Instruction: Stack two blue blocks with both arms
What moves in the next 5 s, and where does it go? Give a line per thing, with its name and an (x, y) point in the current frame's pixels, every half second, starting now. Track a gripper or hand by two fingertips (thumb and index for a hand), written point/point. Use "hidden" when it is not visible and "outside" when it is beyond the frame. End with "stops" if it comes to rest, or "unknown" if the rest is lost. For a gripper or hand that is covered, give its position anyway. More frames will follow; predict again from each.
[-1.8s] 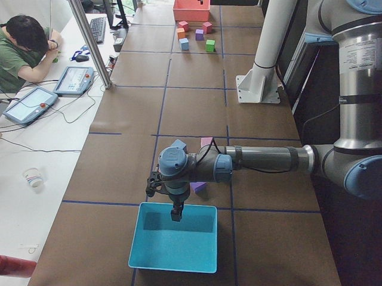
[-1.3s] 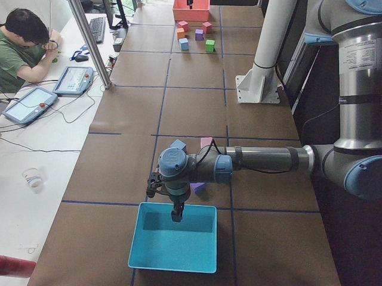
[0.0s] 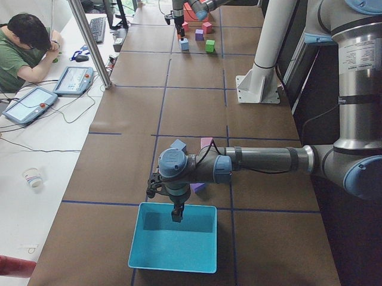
light blue block: (184, 44) (184, 44) (184, 44) (183, 45) (182, 50) (180, 63) (179, 76) (178, 84) stops
robot's left gripper: (180, 218)/(185, 196) (180, 218)/(185, 196) (180, 218)/(185, 196) (180, 218)/(185, 196) (180, 217)/(185, 196) (180, 217)/(186, 196) (180, 217)/(186, 196) (180, 217)/(186, 196) (180, 217)/(185, 195) (178, 216)/(184, 195) (165, 207)/(173, 187)
robot's right gripper: (183, 41)/(179, 35) (185, 44)/(181, 38) (186, 46)/(183, 41) (185, 47)/(183, 43) (182, 56)/(181, 53) (178, 76)/(179, 72) (179, 86)/(180, 81) (178, 88)/(180, 80) (172, 78)/(174, 70) (165, 51)/(166, 44) (170, 25)/(168, 19)

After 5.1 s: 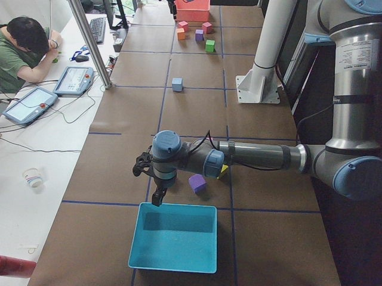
light blue block: hidden hidden hidden (178, 148) (178, 148) (178, 148) (178, 148) (178, 148) (178, 147) (175, 137) (169, 112)
robot's left gripper: (160, 203)/(170, 184) (153, 189)/(163, 170) (157, 169)/(167, 153) (158, 153)/(168, 140) (163, 148)/(174, 137) (167, 152)/(177, 140) (172, 152)/(181, 140) (175, 155)/(185, 143) (177, 156)/(185, 145) (176, 146)/(182, 140) (169, 118)/(174, 112)
robot's right gripper: (174, 19)/(171, 14) (189, 3)/outside outside stops

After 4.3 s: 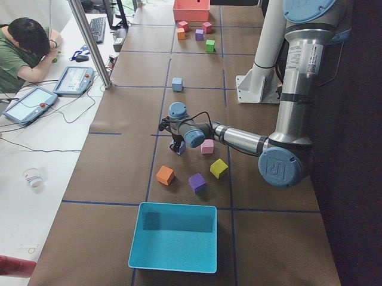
light blue block: (178, 147) (171, 122) (171, 103) (174, 89) (177, 76) stops
hand on the right: (48, 45)/(50, 49) (48, 45)/(50, 49) (48, 45)/(50, 49) (48, 45)/(50, 49) (48, 45)/(49, 49) (47, 46)/(49, 49) (47, 46)/(49, 49) (45, 46)/(47, 50) (43, 47)/(45, 52) (41, 47)/(43, 53) (41, 51)/(43, 57)
robot's left gripper: (178, 152)/(184, 145) (171, 132)/(176, 125) (173, 97)/(176, 91) (176, 81)/(178, 76) (178, 80)/(180, 75) (178, 81)/(180, 75) (178, 77)/(180, 68) (171, 85)/(176, 76) (154, 123)/(164, 112) (156, 172)/(166, 156) (175, 205)/(182, 184)

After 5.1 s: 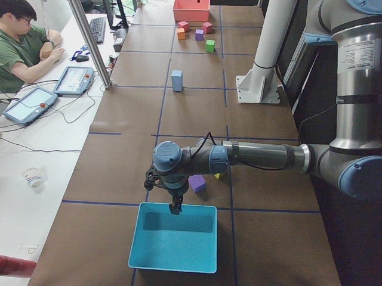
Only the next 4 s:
hand on the left: (59, 48)/(64, 50) (57, 47)/(62, 50) (52, 44)/(58, 47) (53, 43)/(59, 47) (54, 43)/(61, 48) (56, 44)/(62, 49) (57, 45)/(63, 49) stops
hand on the right: (41, 52)/(43, 58) (45, 55)/(48, 61) (46, 55)/(48, 60) (46, 55)/(49, 60) (47, 55)/(49, 60) (48, 55)/(50, 60) (49, 54)/(52, 59) stops
robot's left gripper: (180, 210)/(185, 189) (182, 219)/(187, 197) stops

